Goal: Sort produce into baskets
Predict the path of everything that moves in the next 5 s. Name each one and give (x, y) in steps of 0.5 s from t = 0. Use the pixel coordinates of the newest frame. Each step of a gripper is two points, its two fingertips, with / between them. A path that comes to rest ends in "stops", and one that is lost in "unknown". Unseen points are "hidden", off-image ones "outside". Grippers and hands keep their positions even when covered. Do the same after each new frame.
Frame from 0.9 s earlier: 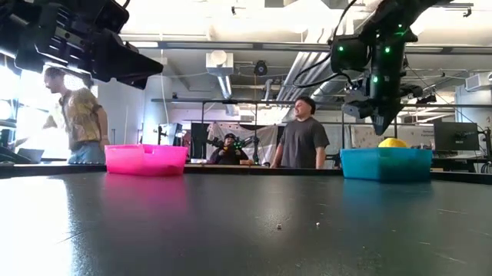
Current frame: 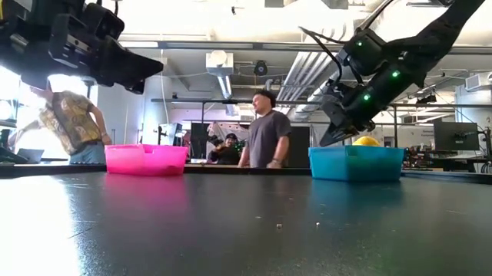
left gripper: (162, 70)/(162, 66) (165, 76)/(165, 73) (168, 84)/(168, 81) (168, 86)/(168, 83) (168, 87)/(168, 84) (168, 82)/(168, 79) (168, 72)/(168, 68) (163, 70)/(163, 67) (152, 73)/(151, 70) (139, 67)/(139, 63) (137, 81)/(137, 78)
right gripper: (322, 146)/(319, 143) (347, 152)/(344, 149) (327, 131)/(324, 128) (321, 145)/(318, 141) (333, 153)/(330, 150) (317, 123)/(314, 121) (327, 104)/(326, 100) (353, 98)/(353, 94) (365, 91)/(365, 88) (374, 85)/(374, 81) (374, 85)/(374, 82)

